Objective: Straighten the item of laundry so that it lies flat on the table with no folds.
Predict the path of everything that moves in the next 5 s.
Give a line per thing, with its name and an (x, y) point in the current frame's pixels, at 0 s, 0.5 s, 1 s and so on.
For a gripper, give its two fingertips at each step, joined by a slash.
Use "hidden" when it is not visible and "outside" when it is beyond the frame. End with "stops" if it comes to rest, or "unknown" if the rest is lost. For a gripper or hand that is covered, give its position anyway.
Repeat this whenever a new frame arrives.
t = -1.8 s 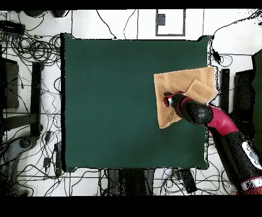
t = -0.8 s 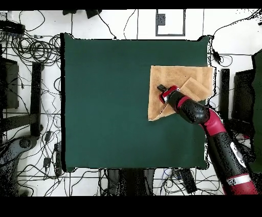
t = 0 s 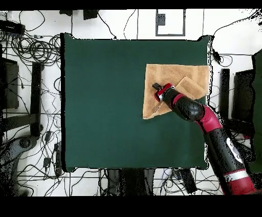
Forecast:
black and red robot gripper: (152, 86)/(155, 84) (152, 86)/(155, 83) (151, 85)/(153, 83) (150, 85)/(152, 83) (152, 87)/(155, 84) (164, 87)/(169, 83) (180, 87)/(186, 84) (194, 86)/(201, 84) (192, 80)/(198, 78) (185, 78)/(191, 76) (177, 79)/(184, 77)

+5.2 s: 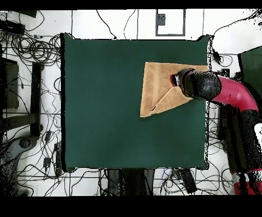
black and red robot gripper: (175, 80)/(181, 78) (179, 79)/(185, 76) (183, 77)/(189, 74) (180, 79)/(186, 76) (176, 84)/(181, 81) (178, 85)/(181, 84) (180, 86)/(182, 84) (181, 86)/(183, 85) (181, 86)/(183, 85) (181, 85)/(184, 84) (184, 87)/(186, 85)

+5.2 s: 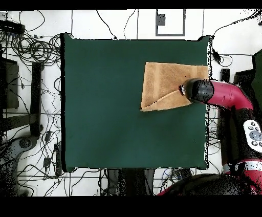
tan towel: (172, 85) (173, 87) (174, 90) (176, 93) (178, 96) (179, 96) (179, 94) (179, 94) (179, 96) stops
black and red robot gripper: (185, 87)/(187, 86) (189, 96)/(191, 94) (190, 105)/(192, 104) (192, 113)/(194, 111) (194, 115)/(197, 113) (195, 112)/(198, 111) (199, 108)/(201, 107) (202, 104)/(205, 104) (201, 101)/(204, 101) (200, 100)/(203, 100) (201, 104)/(203, 105)

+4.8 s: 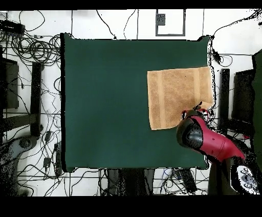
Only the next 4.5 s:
black and red robot gripper: (200, 102)/(203, 102) (202, 108)/(205, 109) (200, 111)/(202, 113) (199, 114)/(202, 116) (198, 120)/(201, 121) (197, 124)/(199, 125) (195, 128)/(198, 129) (194, 131)/(199, 132) (194, 132)/(200, 134) (196, 127)/(203, 129)

